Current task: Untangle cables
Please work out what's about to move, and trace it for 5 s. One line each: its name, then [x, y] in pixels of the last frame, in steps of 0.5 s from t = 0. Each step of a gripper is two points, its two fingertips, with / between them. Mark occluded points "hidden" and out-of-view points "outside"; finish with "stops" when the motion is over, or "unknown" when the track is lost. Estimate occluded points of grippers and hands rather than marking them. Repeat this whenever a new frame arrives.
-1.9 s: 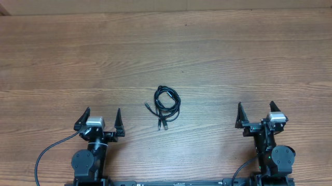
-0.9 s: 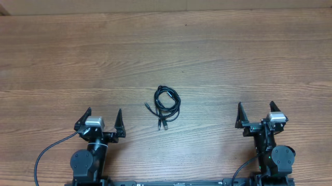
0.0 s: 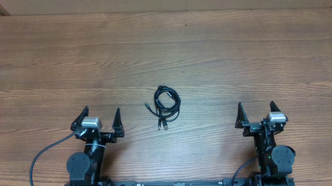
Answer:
black cable bundle: [166, 105] [166, 105] [166, 105] [166, 105] [168, 103] [173, 98] [178, 93] [179, 95] [178, 100] [182, 101] [195, 103]
robot's left gripper: [89, 108]/[118, 109] [90, 96]/[119, 97] [121, 68]/[147, 73] [144, 76]/[167, 81] [149, 87]/[166, 89] [158, 94]/[158, 94] [165, 88]/[165, 88] [169, 85]/[169, 85] [167, 89]/[167, 89] [173, 91]/[173, 91] [186, 92]/[186, 92]
robot's right gripper: [241, 104]/[270, 102] [241, 104]/[270, 102] [241, 104]/[270, 102] [241, 104]/[270, 102] [241, 104]/[270, 102] [241, 104]/[270, 102] [241, 104]/[270, 102] [241, 104]/[270, 102] [241, 104]/[270, 102] [240, 104]/[267, 102] [238, 103]/[242, 108]

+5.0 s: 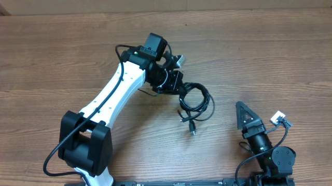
black cable bundle: [195, 103] [202, 101] [211, 105] [215, 102] [207, 90] [201, 84] [200, 85] [202, 96] [209, 106] [211, 104] [213, 102]
robot's left gripper: [186, 92]/[186, 92] [194, 89]/[194, 89] [204, 94]/[205, 94] [213, 91]/[213, 91] [190, 77]/[190, 77] [185, 80]/[186, 80] [184, 82]/[184, 82] [190, 87]/[191, 87] [200, 94]/[200, 94] [209, 86]/[209, 86] [206, 84]/[208, 82]
robot's right gripper: [238, 103]/[242, 108] [229, 110]/[230, 112] [226, 112]/[226, 113] [230, 110]/[230, 110] [227, 110]/[230, 111] [226, 111]/[230, 110] [228, 103]/[235, 111] [218, 97]/[231, 100] [214, 102]/[219, 104] [215, 103]/[215, 103] [216, 101]/[216, 101]

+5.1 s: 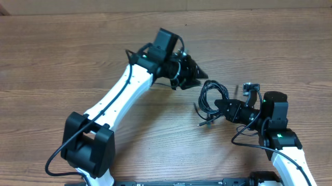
black cable bundle: [214, 101] [216, 101] [216, 103] [216, 103] [216, 103] [216, 104] [215, 103] [215, 105] [217, 106] stops
robot's left gripper: [200, 82]/[207, 76] [192, 93]/[201, 87] [192, 98]/[209, 98] [195, 91]/[208, 91] [200, 94]/[210, 93] [206, 98]/[207, 98] [208, 95]/[208, 95] [212, 82]/[212, 82] [206, 67]/[207, 65] [198, 87]/[216, 83] [201, 95]/[218, 95]
robot's right gripper: [217, 102]/[217, 102] [220, 101]/[220, 101] [220, 103]/[221, 103] [220, 104]/[220, 104] [220, 104]/[220, 104] [220, 104]/[220, 104] [220, 106]/[221, 106] [221, 103]/[221, 103] [223, 112]/[223, 112] stops

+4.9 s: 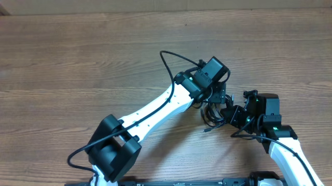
black cable bundle: [217, 106] [217, 110] [218, 111] [216, 111] [214, 111] [214, 111] [214, 111] [214, 111] [214, 111] [215, 112] [198, 115]
robot's left gripper: [202, 93]/[221, 94] [209, 104]/[209, 104] [212, 97]/[212, 96] [205, 85]/[205, 85] [184, 72]/[187, 72] [184, 96]/[203, 91] [190, 110]/[208, 100] [190, 115]/[210, 101] [201, 118]/[208, 110] [187, 103]/[187, 103] [158, 74]/[175, 71]
robot's right gripper: [223, 112]/[223, 112] [223, 113]/[223, 113] [225, 117]/[225, 117] [225, 117]/[225, 117] [227, 120]/[227, 121] [227, 120]/[228, 121] [227, 119]/[228, 120] [227, 119]/[229, 120] [227, 119]/[229, 120] [227, 119]/[229, 120] [210, 119]/[210, 119]

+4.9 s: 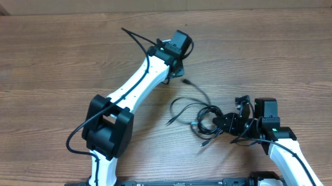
black cable bundle: [201, 116] [186, 110] [187, 113] [187, 113] [187, 116] [187, 115] [189, 104] [191, 97] [193, 97] [194, 95] [174, 77]
robot's left gripper: [162, 73]/[174, 71] [166, 70]/[183, 70] [165, 70]/[187, 72] [174, 97]/[194, 84] [173, 98]/[195, 79] [170, 81]/[194, 68] [164, 82]/[188, 77] [184, 88]/[202, 83] [187, 94]/[196, 89] [191, 89]/[192, 89] [170, 77]/[171, 76]
robot's right gripper: [214, 121]/[214, 121] [204, 112]/[204, 111] [204, 112]/[204, 112] [204, 111]/[204, 111] [203, 114]/[203, 113] [203, 114]/[203, 114] [207, 98]/[207, 98] [208, 94]/[208, 94] [208, 94]/[208, 94] [208, 93]/[209, 94] [208, 92]/[210, 95]

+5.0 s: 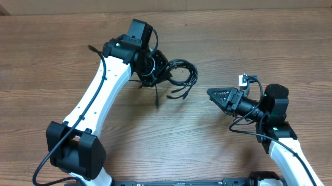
black cable bundle: [174, 77] [178, 81] [182, 83] [180, 81] [175, 80] [187, 92] [189, 94] [191, 93] [183, 90] [173, 85] [170, 87]
robot's left gripper: [170, 77]/[171, 76] [174, 80]/[174, 80] [179, 82]/[179, 82] [177, 76]/[178, 76] [169, 74]/[170, 74] [183, 85]/[183, 85] [190, 86]/[190, 86] [184, 82]/[184, 82] [184, 81]/[184, 81] [153, 80]/[153, 80] [146, 76]/[146, 76]
robot's right gripper: [208, 92]/[210, 95] [194, 93]/[198, 95] [188, 96]/[188, 96] [190, 101]/[193, 102] [189, 100]/[196, 97] [196, 94]/[204, 92] [199, 99]/[199, 99] [197, 99]/[197, 99] [193, 98]/[193, 98] [195, 104]/[195, 104] [192, 102]/[199, 100]

